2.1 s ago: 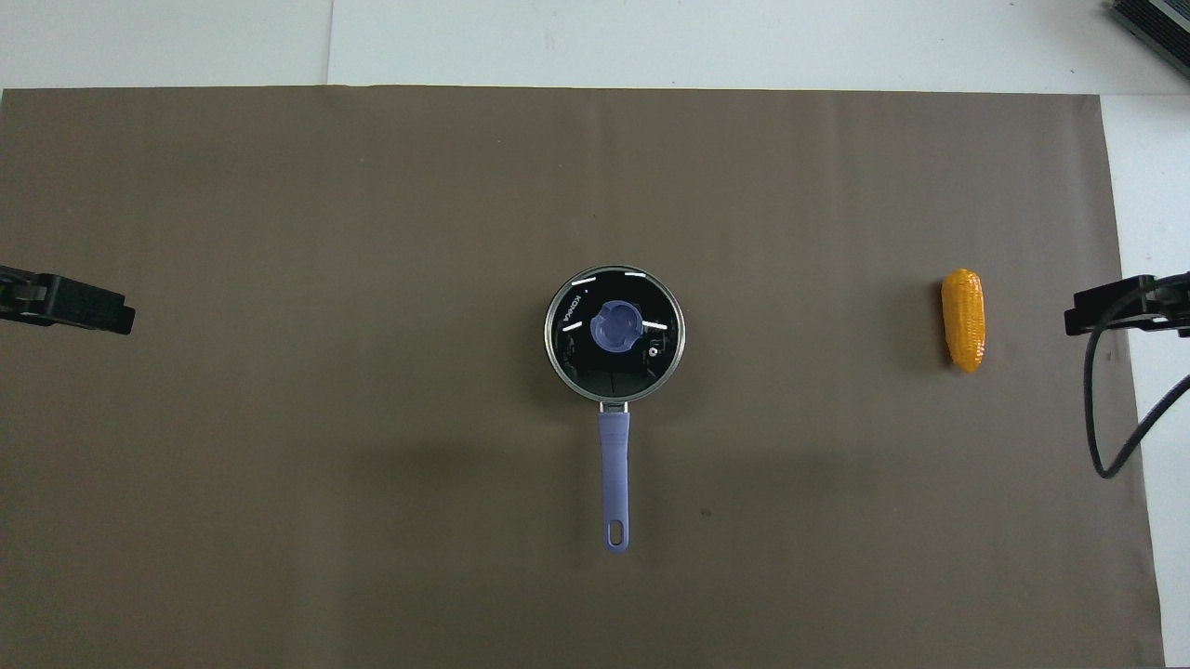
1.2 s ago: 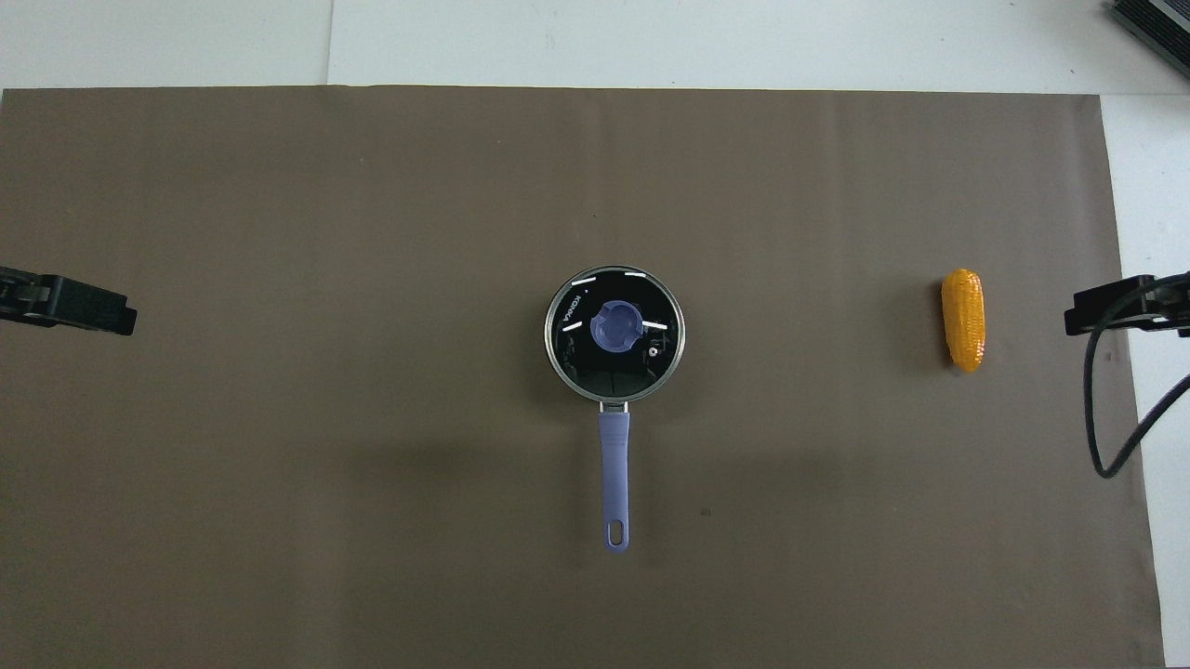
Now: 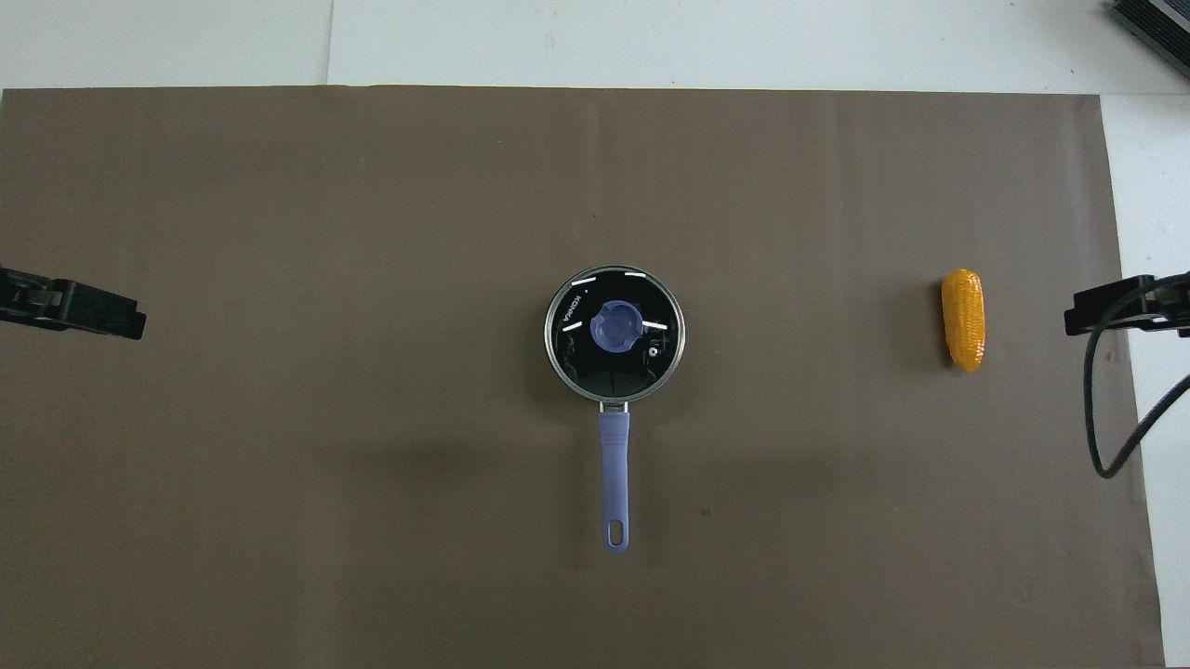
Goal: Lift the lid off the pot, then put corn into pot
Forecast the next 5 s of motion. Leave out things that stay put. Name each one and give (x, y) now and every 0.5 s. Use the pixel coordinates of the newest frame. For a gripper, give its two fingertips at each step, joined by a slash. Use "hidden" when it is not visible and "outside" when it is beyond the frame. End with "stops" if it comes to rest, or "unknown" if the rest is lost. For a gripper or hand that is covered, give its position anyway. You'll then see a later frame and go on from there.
yellow corn cob: (963, 320) (963, 320) (963, 320) (963, 320) (963, 320) (963, 320) (963, 320) (965, 317) (970, 313) (993, 307) (1029, 307)
robot's left gripper: (139, 327)/(35, 313) (220, 322)/(121, 306) (304, 315)/(208, 304) (393, 307)/(302, 303) (467, 317)/(379, 316) (542, 321)/(462, 328) (606, 312)/(531, 325) (652, 321)/(579, 335) stops
robot's right gripper: (1181, 324)/(1075, 323) (1181, 324)/(1075, 324) (1171, 304)/(1071, 304) (1087, 263)/(1007, 266) (1020, 277)/(952, 279) (1006, 298)/(941, 298) (994, 298)/(937, 299) (974, 299)/(948, 299) (991, 274)/(962, 274) (1019, 276)/(987, 275) (1053, 282)/(1017, 282)

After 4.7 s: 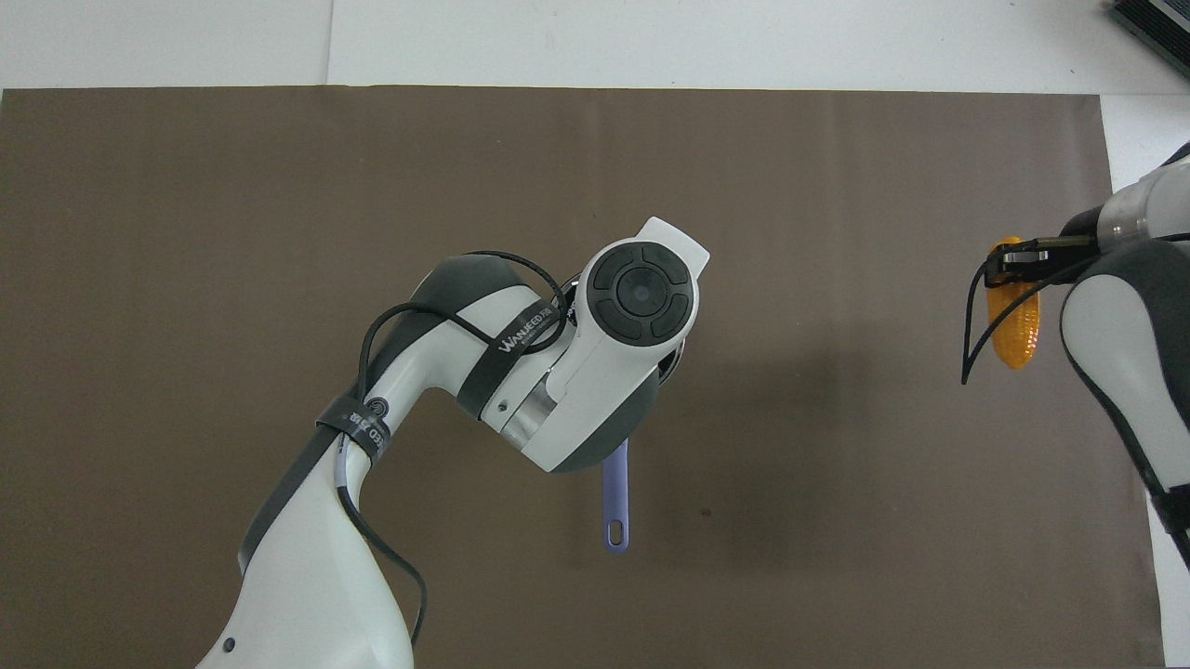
glass lid with blue knob: (615, 333) (615, 333) (614, 332) (583, 314) (542, 292) (460, 259) (294, 252) (169, 300) (112, 336) (155, 351) (170, 357)
yellow corn cob: (1013, 303) (1039, 310) (1039, 310) (1031, 310) (1014, 311) (943, 309) (744, 299) (623, 319) (606, 340) stops
robot's left gripper: (654, 321)/(582, 335) (648, 324)/(587, 336) (641, 325)/(593, 335) (634, 311)/(583, 322) (553, 271)/(499, 284) (424, 234)/(366, 241) (280, 240)/(217, 240) (181, 290)/(117, 285) (124, 332)/(63, 331) (162, 345)/(108, 346) (209, 364)/(161, 366)
robot's right gripper: (1039, 279)/(1004, 279) (1051, 283)/(1015, 283) (1051, 284)/(1015, 284) (1050, 284)/(1014, 284) (1018, 284)/(983, 284) (877, 281)/(841, 281) (717, 254)/(684, 260) (638, 273)/(608, 280) (619, 309)/(591, 317) (620, 316)/(593, 323) (620, 320)/(593, 328)

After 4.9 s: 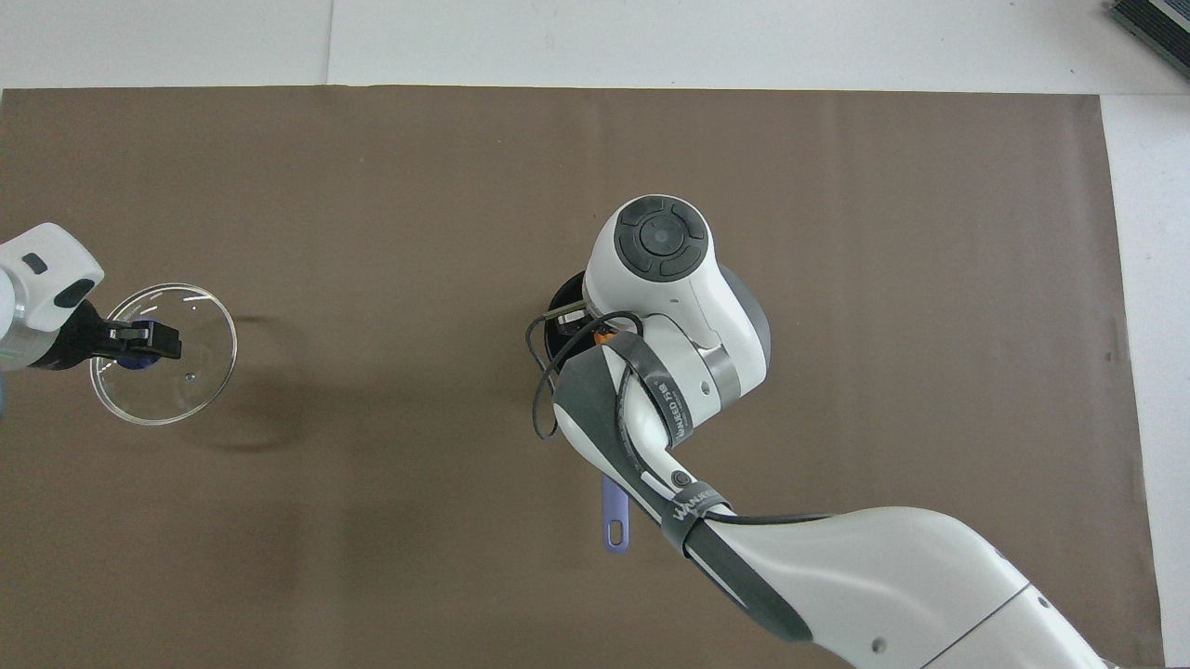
glass lid with blue knob: (164, 355) (198, 366) (212, 370) stops
robot's left gripper: (205, 362)/(156, 364) (217, 360)/(148, 363) (196, 338)/(120, 340) (191, 322)/(106, 316) (216, 312)/(124, 298) (159, 326)/(58, 311) (139, 333)/(35, 319) (140, 339)/(36, 325) (119, 325)/(13, 312) stops
robot's right gripper: (620, 319)/(593, 326) (619, 321)/(592, 328) (636, 310)/(574, 326) (696, 262)/(622, 274) (840, 229)/(753, 229) (982, 266)/(883, 256) (1123, 285)/(1020, 274) (1180, 304)/(1075, 294) (1182, 331)/(1077, 321) (1185, 337)/(1080, 327) outside/(1084, 308)

